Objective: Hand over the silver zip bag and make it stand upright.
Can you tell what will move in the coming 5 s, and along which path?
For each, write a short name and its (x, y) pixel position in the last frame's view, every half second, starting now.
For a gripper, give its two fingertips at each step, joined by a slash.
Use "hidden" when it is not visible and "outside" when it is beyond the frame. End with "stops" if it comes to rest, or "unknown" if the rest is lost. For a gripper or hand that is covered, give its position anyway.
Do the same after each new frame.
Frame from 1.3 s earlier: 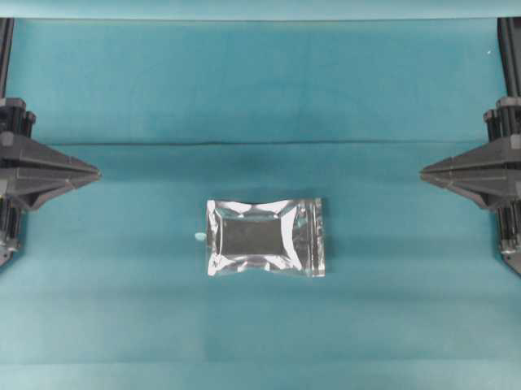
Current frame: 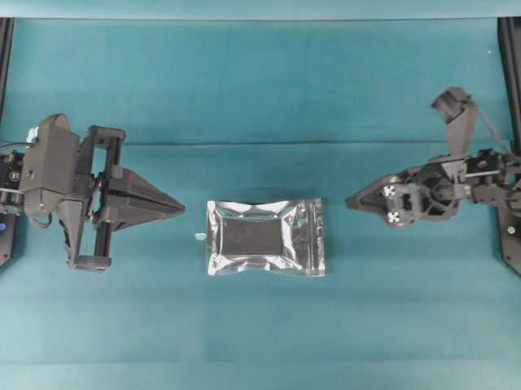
silver zip bag: (265, 237) (265, 237) (265, 237) (265, 237) (266, 235) (268, 233) (269, 231) (276, 225) (281, 217) (274, 208) (270, 212)
robot's left gripper: (189, 208)/(189, 210) (189, 205)/(188, 210) (189, 200)/(189, 205) (189, 199)/(189, 205) (189, 199)/(189, 204) (189, 199)/(189, 205) (181, 199)/(181, 205) (170, 197)/(170, 203) stops
robot's right gripper: (346, 203)/(368, 195) (332, 210)/(362, 206) (297, 229)/(329, 226) (285, 228)/(316, 226) (302, 233)/(308, 232) (296, 232)/(298, 231) (287, 214)/(289, 211) (283, 208)/(285, 205) (277, 201)/(277, 197) (271, 190)/(271, 185) (264, 198)/(263, 194)

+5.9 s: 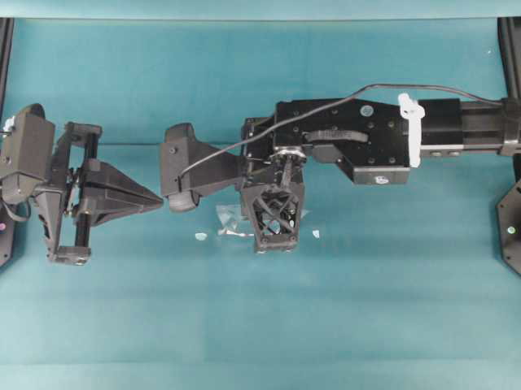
robot's left gripper: (167, 198)/(167, 204) (169, 189)/(169, 228) (204, 203)/(205, 253) (227, 199)/(231, 246) (240, 185)/(246, 232) (258, 195)/(263, 241) (260, 194)/(264, 236) (258, 194)/(262, 234) (261, 213)/(262, 228) (260, 216)/(261, 229) (258, 218)/(259, 231)
robot's right gripper: (257, 207)/(257, 203) (256, 206)/(255, 201) (255, 206)/(254, 201) (253, 206)/(252, 202) (252, 206)/(252, 201) (252, 205)/(252, 201) (252, 206)/(252, 201) (252, 205)/(252, 201) (252, 206)/(251, 202) (252, 207)/(252, 203) (253, 218)/(252, 194)

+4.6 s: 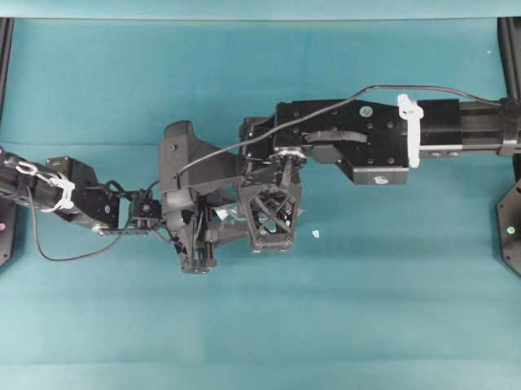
robot's right gripper: (252, 207)/(252, 203) (255, 230)/(251, 186) (250, 239)/(245, 183) (253, 213)/(249, 154) (270, 207)/(269, 144) (295, 216)/(296, 151) (335, 222)/(333, 153) (343, 222)/(341, 153) (344, 223)/(342, 154) (359, 230)/(358, 165) (359, 230)/(358, 165)

